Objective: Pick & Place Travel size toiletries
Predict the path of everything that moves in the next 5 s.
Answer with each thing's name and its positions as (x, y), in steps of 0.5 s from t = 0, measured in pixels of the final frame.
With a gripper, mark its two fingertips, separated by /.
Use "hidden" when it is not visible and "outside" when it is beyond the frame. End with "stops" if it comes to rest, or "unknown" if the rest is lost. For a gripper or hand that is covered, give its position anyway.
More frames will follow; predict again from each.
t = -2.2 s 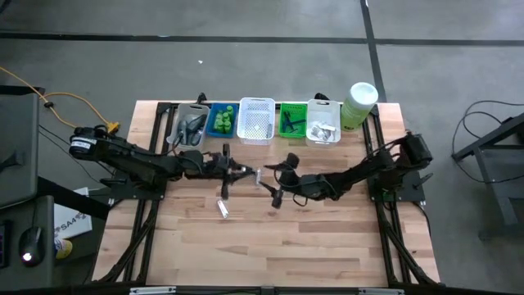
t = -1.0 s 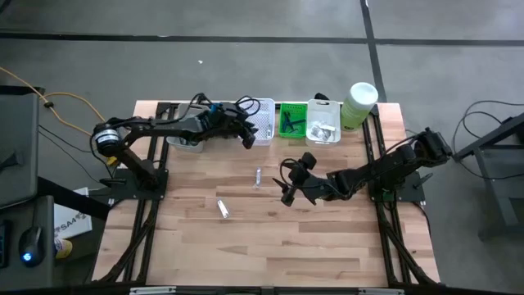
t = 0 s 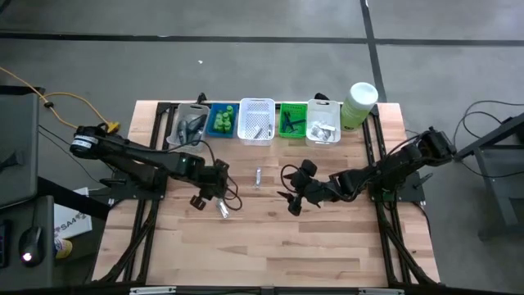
small silver-white toiletry tube: (223, 209) (223, 209) (224, 209) (236, 198) (251, 185) hidden hidden (247, 121) stops
robot's left gripper: (223, 187)/(219, 193) (226, 195)/(218, 205) (222, 202)/(216, 208) (223, 205)/(221, 207) (252, 155)/(252, 158) (254, 117)/(256, 120) (253, 119)/(259, 127) (247, 157)/(253, 165) (249, 163)/(259, 169) (253, 167)/(263, 172) (250, 168)/(260, 173)
robot's right gripper: (277, 191)/(283, 177) (277, 192)/(283, 178) (278, 194)/(283, 179) (278, 195)/(283, 181) (278, 195)/(283, 180) (278, 194)/(282, 180) (278, 194)/(282, 180) (278, 194)/(284, 181) (280, 189)/(287, 177) (287, 188)/(294, 175) (288, 189)/(295, 176)

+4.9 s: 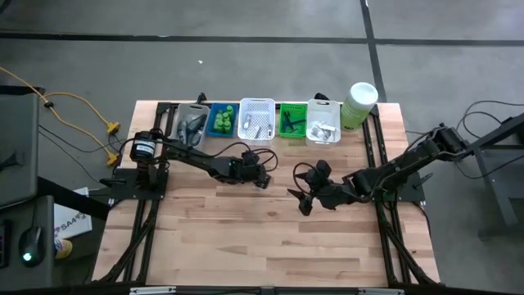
robot's left gripper: (252, 168)/(261, 173) (250, 172)/(254, 175) (249, 175)/(251, 177) (266, 133)/(268, 135) (263, 106)/(265, 108) (262, 111)/(266, 117) (247, 126)/(250, 135) (207, 150)/(208, 159) (203, 152)/(205, 162) (207, 158)/(208, 167) (209, 167)/(208, 178)
robot's right gripper: (288, 189)/(295, 176) (288, 188)/(295, 175) (288, 188)/(295, 175) (288, 188)/(295, 175) (290, 188)/(297, 175) (290, 188)/(298, 175) (291, 200)/(296, 186) (312, 195)/(309, 182) (333, 177)/(330, 163) (330, 179)/(327, 166) (328, 183)/(325, 170)

